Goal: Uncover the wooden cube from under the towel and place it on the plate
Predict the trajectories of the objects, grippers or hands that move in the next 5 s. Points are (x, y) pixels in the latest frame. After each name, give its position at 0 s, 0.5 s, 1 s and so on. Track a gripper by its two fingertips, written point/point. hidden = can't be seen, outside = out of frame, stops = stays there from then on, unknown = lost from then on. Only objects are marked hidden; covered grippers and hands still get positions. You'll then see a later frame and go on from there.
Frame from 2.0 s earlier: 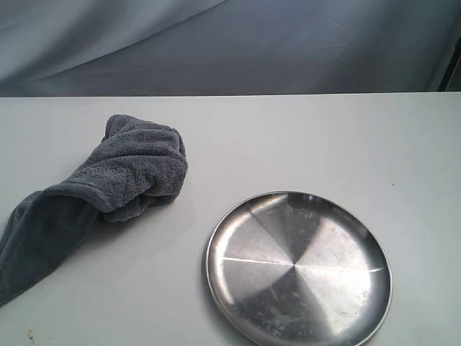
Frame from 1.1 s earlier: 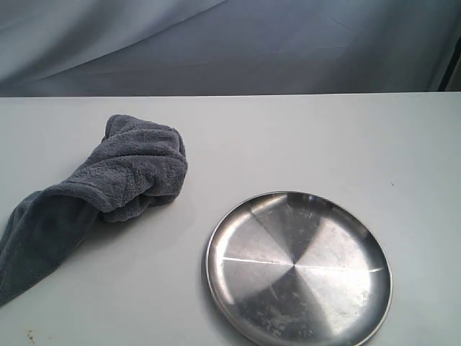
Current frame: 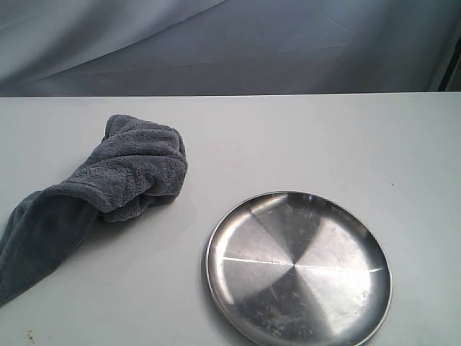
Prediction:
robot's left gripper: outside outside outside (72, 53)/(72, 53) (68, 63)/(68, 63) (99, 93)/(99, 93) (102, 123)/(102, 123) (76, 166)/(76, 166) (165, 145)/(165, 145) (89, 121)/(89, 121) (109, 180)/(109, 181)

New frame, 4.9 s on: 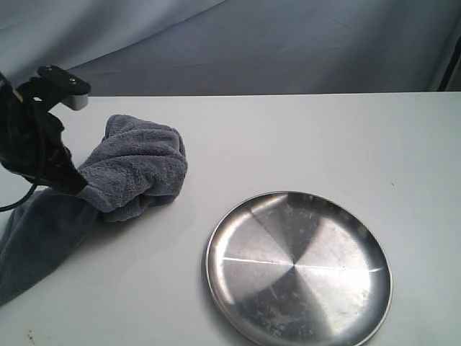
grey towel: (92, 197) (92, 197) (92, 197) (92, 197) (92, 198) (94, 199) (95, 201) (96, 175) (101, 158) (139, 138) (152, 135)
robot's left gripper: (76, 183)/(76, 183) (111, 145)/(142, 166) (108, 123)/(155, 149) (114, 138)/(159, 163) (119, 150)/(163, 172) (134, 158)/(146, 164) (142, 154)/(147, 157) (115, 85)/(121, 89) (120, 75)/(126, 78) (156, 47)/(162, 51) (142, 15)/(149, 19)

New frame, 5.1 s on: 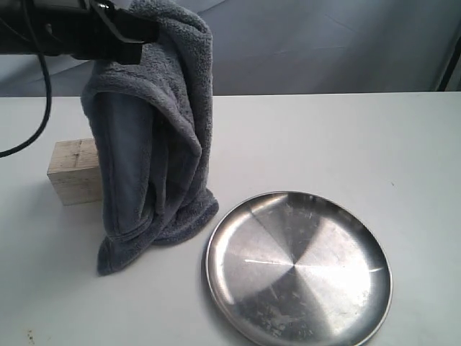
grey towel: (153, 136) (175, 145) (174, 175) (173, 182) stops
robot's left gripper: (157, 23)/(163, 26) (189, 46)/(194, 49) (200, 116)/(204, 118) (202, 140)/(206, 143) (199, 145)/(224, 158) (198, 129)/(223, 148) (191, 98)/(221, 125) (161, 73)/(190, 102) (122, 69)/(122, 69) (68, 65)/(68, 65) (64, 120)/(126, 141)

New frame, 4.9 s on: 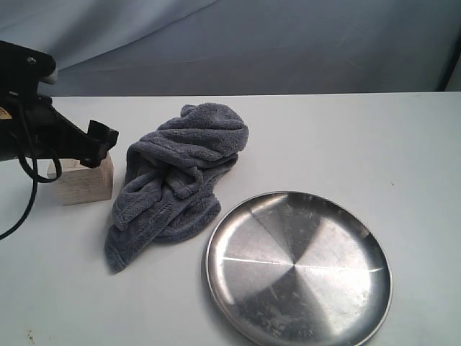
wooden cube: (81, 171) (81, 171) (81, 171) (81, 171) (81, 171) (81, 171) (82, 172) (84, 172) (94, 169) (93, 168) (94, 155)
robot's left gripper: (60, 115)/(122, 135) (61, 126)/(124, 132) (56, 123)/(115, 120) (60, 127)/(118, 123) (60, 128)/(118, 124) (50, 143)/(107, 138) (54, 150)/(110, 146) (56, 152)/(112, 147) (71, 145)/(126, 136) (80, 165)/(125, 159) (75, 141)/(122, 141)

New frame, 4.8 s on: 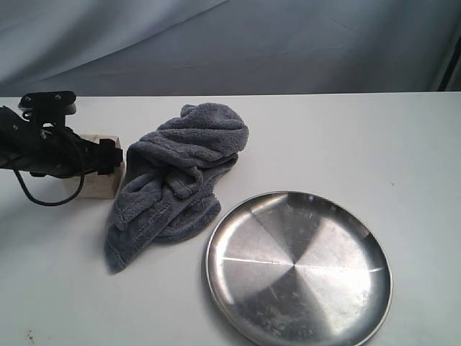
wooden cube: (92, 167) (98, 137) (122, 127) (222, 195) (290, 237) (301, 241) (301, 243) (299, 245) (296, 248) stops
robot's left gripper: (78, 159)/(124, 157) (57, 116)/(109, 123) (114, 108)/(168, 130) (239, 188)/(287, 236) (279, 212)/(325, 256) (286, 223)/(332, 266) (286, 224)/(333, 266) (283, 218)/(339, 263) (287, 200)/(344, 250) (295, 100)/(373, 155) (212, 60)/(291, 119)

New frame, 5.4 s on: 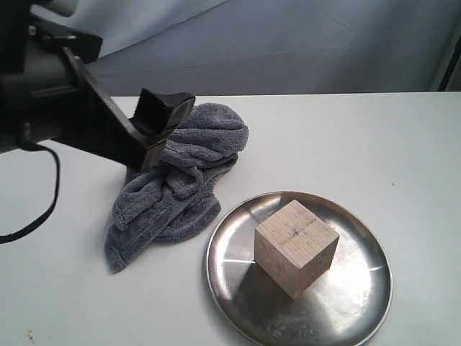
robot's left gripper: (111, 47)/(199, 104) (79, 111)/(104, 123) (76, 145)/(76, 145) (77, 146)/(77, 146) (72, 141)/(72, 141) outside outside outside outside outside outside

